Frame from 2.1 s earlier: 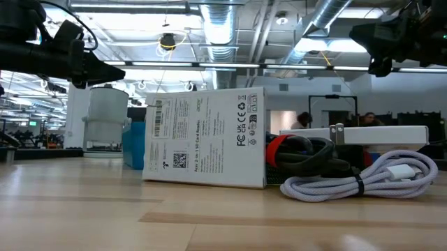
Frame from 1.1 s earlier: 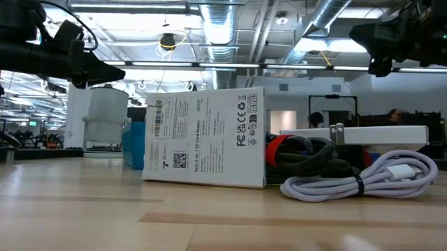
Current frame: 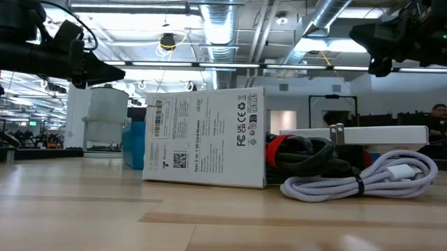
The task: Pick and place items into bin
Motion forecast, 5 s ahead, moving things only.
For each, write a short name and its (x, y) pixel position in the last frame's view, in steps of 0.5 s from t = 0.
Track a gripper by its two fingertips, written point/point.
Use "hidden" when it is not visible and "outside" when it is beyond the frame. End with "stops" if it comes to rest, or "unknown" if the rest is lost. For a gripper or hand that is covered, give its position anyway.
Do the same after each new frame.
robot's right gripper: (353, 29)/(351, 33) (356, 17)/(354, 22) outside outside outside (391, 13)/(386, 20) (407, 43)/(403, 50) (429, 62)/(428, 66) outside outside outside

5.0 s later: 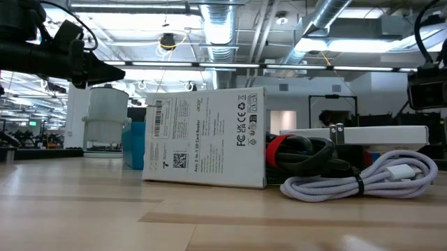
robot's right gripper: outside (446, 141)/outside (425, 134)/(436, 167) (415, 133)/(426, 168) (396, 128)/(406, 163) (390, 120)/(399, 156) (391, 121)/(399, 157) (392, 123)/(400, 158) (396, 123)/(404, 159) (396, 121)/(403, 158) (395, 127)/(403, 164)

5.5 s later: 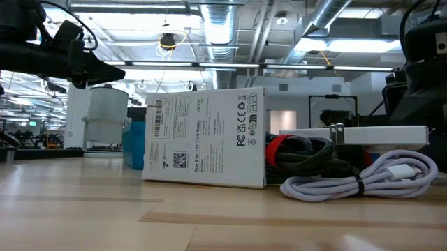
flat white product box: (356, 138) (356, 138) (355, 137) (353, 137) (350, 137) (349, 137) (348, 136) (346, 135) (344, 136) stops
black coiled cable with red strap: (307, 156) (307, 156) (307, 156) (307, 156) (307, 156) (307, 156) (307, 156) (307, 156) (307, 151) (307, 144) (307, 143)
robot's right gripper: (396, 125)/(404, 164) (398, 126)/(406, 165) (399, 128)/(405, 161) (400, 132)/(404, 155) (400, 131)/(404, 154) (400, 131)/(404, 153) (400, 131)/(404, 153) (398, 125)/(401, 144) (396, 122)/(399, 139) stops

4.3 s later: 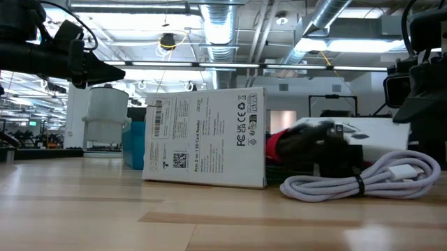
flat white product box: (344, 139) (344, 139) (344, 138) (343, 137) (338, 125) (326, 96) (312, 63) (277, 24) (256, 46) (265, 70) (275, 93)
black coiled cable with red strap: (307, 144) (307, 143) (307, 144) (307, 149) (307, 156) stops
robot's right gripper: (397, 125)/(399, 138) (397, 126)/(399, 139) (397, 126)/(399, 139) (397, 127)/(399, 138) (398, 119)/(399, 130) (386, 91)/(386, 101) (353, 58)/(351, 67) (310, 28)/(309, 36) (282, 47)/(282, 53) (281, 74)/(282, 77) (300, 99)/(302, 101)

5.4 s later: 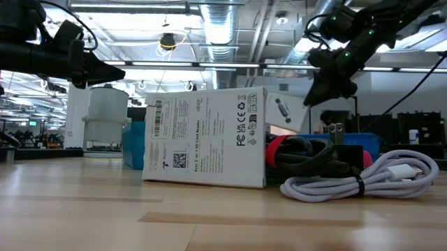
flat white product box: (283, 112) (281, 111) (280, 110) (281, 112) (280, 120) (274, 129) (276, 125) (278, 129) stops
robot's right gripper: (305, 104)/(307, 106) (303, 102)/(305, 104) (303, 102)/(305, 104) (305, 104)/(306, 105) (303, 118)/(305, 119) (297, 133)/(299, 134) (300, 125)/(302, 126) (301, 126)/(304, 127) (300, 126)/(305, 127) (302, 109)/(306, 111) (302, 71)/(302, 77)

